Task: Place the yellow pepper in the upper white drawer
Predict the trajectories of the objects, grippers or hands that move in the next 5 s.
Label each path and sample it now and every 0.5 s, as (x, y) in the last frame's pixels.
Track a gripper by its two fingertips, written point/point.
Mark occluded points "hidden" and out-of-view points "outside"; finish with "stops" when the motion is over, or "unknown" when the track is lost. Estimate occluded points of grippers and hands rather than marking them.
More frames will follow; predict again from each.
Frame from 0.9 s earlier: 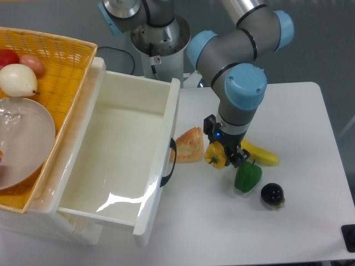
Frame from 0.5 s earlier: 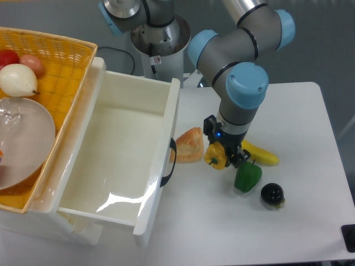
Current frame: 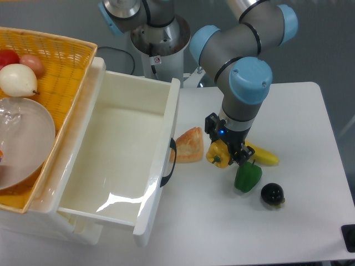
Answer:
yellow bell pepper: (220, 154) (229, 155) (225, 156) (214, 137) (195, 114) (176, 104) (159, 109) (144, 116) (134, 122) (131, 126) (131, 134)
gripper: (223, 155)/(219, 152) (232, 157)/(228, 154) (226, 164)/(221, 161) (220, 142)/(214, 140) (194, 118)/(188, 116) (176, 105)/(169, 103) (159, 114)/(152, 111) (139, 123)/(132, 120) (137, 125)/(129, 122) (134, 131)/(124, 127) (146, 134)/(113, 121)

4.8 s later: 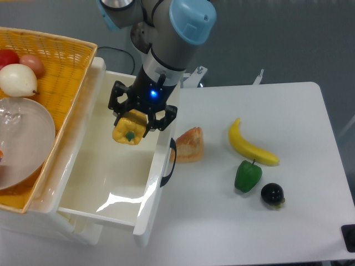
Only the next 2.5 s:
yellow bell pepper: (130, 127) (132, 142) (135, 156) (136, 167) stops
gripper: (138, 133)/(118, 125) (147, 133)/(112, 118) (161, 135)/(126, 117) (193, 133)/(158, 116) (213, 133)/(183, 113) (241, 135)/(212, 116)

